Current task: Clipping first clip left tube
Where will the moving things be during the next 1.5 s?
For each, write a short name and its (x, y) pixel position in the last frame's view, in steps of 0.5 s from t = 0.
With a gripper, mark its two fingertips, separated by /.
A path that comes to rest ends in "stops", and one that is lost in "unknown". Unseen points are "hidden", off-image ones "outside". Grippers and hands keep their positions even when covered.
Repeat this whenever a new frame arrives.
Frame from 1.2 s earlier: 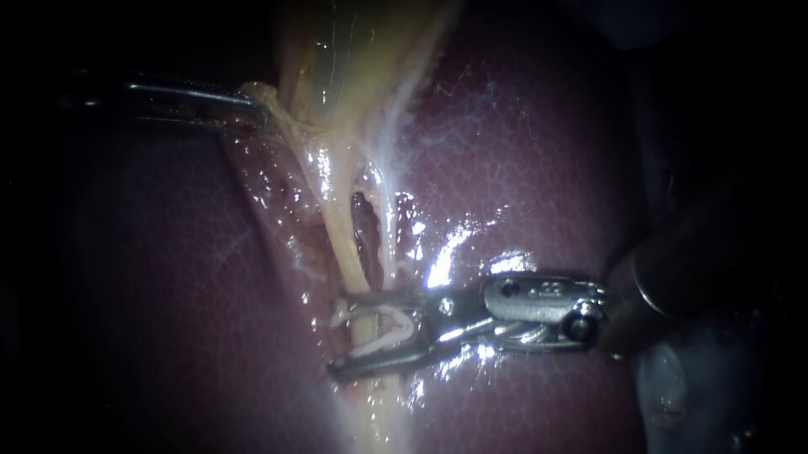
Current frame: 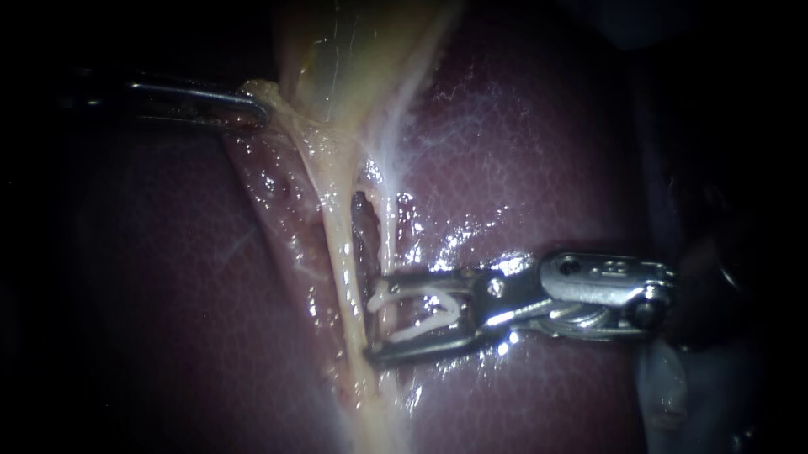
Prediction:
white surgical clip: (417, 313) (405, 308) (390, 322) (363, 337)
right gripper: (376, 282)/(366, 357) (367, 279)/(359, 345) (354, 295)/(342, 360) (319, 320)/(327, 383)

